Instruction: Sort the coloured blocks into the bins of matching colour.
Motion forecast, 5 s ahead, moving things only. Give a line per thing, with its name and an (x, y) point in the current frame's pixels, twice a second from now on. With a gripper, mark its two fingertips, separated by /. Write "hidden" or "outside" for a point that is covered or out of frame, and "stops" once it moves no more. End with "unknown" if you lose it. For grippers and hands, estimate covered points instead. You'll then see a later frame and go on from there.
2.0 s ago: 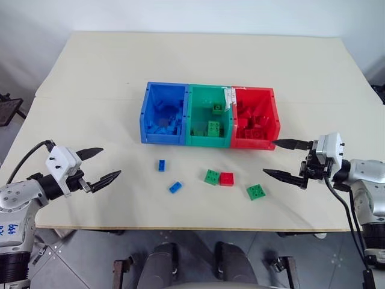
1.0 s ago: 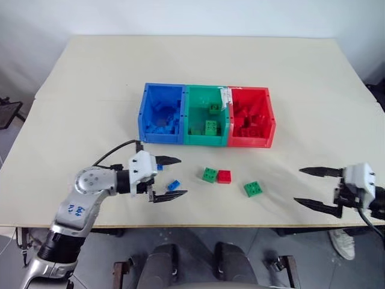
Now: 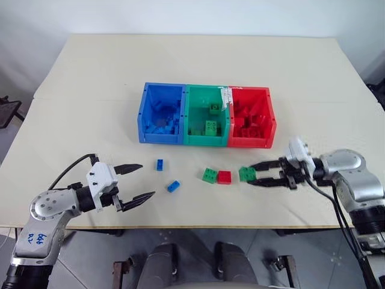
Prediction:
green block: (247, 174) (217, 110) (208, 114) (202, 114) (198, 114) (202, 114) (202, 114) (199, 114) (206, 114) (205, 115) (202, 114)
red block: (224, 178) (223, 178) (225, 178) (221, 176) (218, 175) (221, 177) (227, 169) (262, 102) (248, 118) (247, 119) (244, 118)
left gripper: (143, 166)/(155, 192) (134, 160)/(149, 184) (143, 157)/(156, 184) (177, 157)/(183, 185) (153, 160)/(161, 187) (144, 172)/(155, 200) (150, 162)/(162, 191) (176, 147)/(187, 176) (169, 148)/(180, 176) (165, 158)/(172, 188) (145, 160)/(155, 187)
right gripper: (250, 167)/(247, 182) (221, 105)/(214, 116) (236, 107)/(229, 133) (313, 168)/(301, 194) (259, 153)/(256, 181) (218, 165)/(221, 190) (229, 163)/(227, 176) (263, 99)/(256, 110) (263, 103)/(248, 126) (303, 152)/(292, 178) (268, 154)/(261, 182)

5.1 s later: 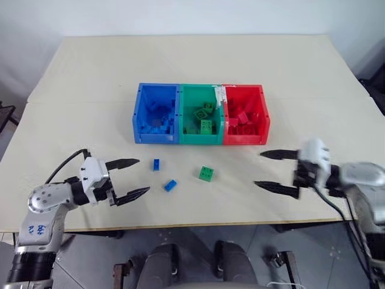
red block: (243, 117) (247, 118) (246, 118) hidden hidden (243, 118) (246, 119) (250, 119) stops
green block: (206, 173) (209, 174) (208, 156) (210, 110) (210, 114) (208, 114) (211, 114) (214, 114) stops
small blue block: (170, 185) (173, 186) (172, 186) (172, 187) (171, 187) (170, 186) (173, 186) (175, 184) (177, 182) stops
left gripper: (140, 160)/(150, 187) (145, 167)/(156, 196) (148, 163)/(161, 191) (145, 155)/(162, 180) (130, 161)/(147, 186) (116, 176)/(131, 200) (155, 181)/(168, 202) (162, 181)/(169, 193) (169, 182)/(171, 184) (172, 182)/(174, 185) (175, 181)/(178, 186)
right gripper: (259, 154)/(253, 182) (213, 165)/(209, 186) (211, 150)/(205, 163) (216, 108)/(207, 124) (231, 125)/(225, 156) (252, 155)/(253, 187) (251, 162)/(253, 196) (249, 165)/(251, 201) (247, 168)/(250, 205) (252, 168)/(253, 204) (257, 169)/(257, 205)

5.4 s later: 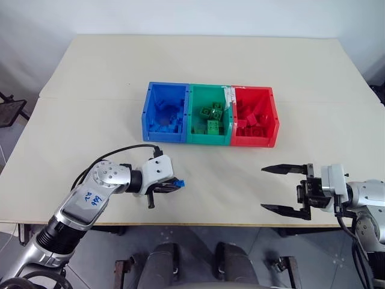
small blue block: (179, 184) (172, 147) (164, 104) (160, 116) (157, 117) (158, 117) (161, 117) (164, 117) (164, 117) hidden hidden
small blue block: hidden hidden (161, 164) (160, 164) (158, 164) (159, 164) (162, 163) (162, 160) (158, 146) (173, 105) (168, 120)
left gripper: (177, 180)/(180, 187) (170, 143)/(175, 150) (161, 101)/(167, 107) (127, 127)/(141, 141) (83, 163)/(101, 184) (137, 155)/(153, 176) (152, 157)/(171, 173) (158, 162)/(164, 166) (153, 147)/(159, 152) (168, 105)/(173, 111) (149, 114)/(160, 128)
right gripper: (261, 169)/(260, 205) (257, 148)/(252, 182) (255, 125)/(244, 157) (253, 135)/(244, 168) (248, 149)/(244, 183) (251, 151)/(249, 184) (253, 155)/(250, 188) (254, 154)/(250, 187) (254, 152)/(249, 185) (275, 134)/(259, 164) (271, 132)/(256, 162)

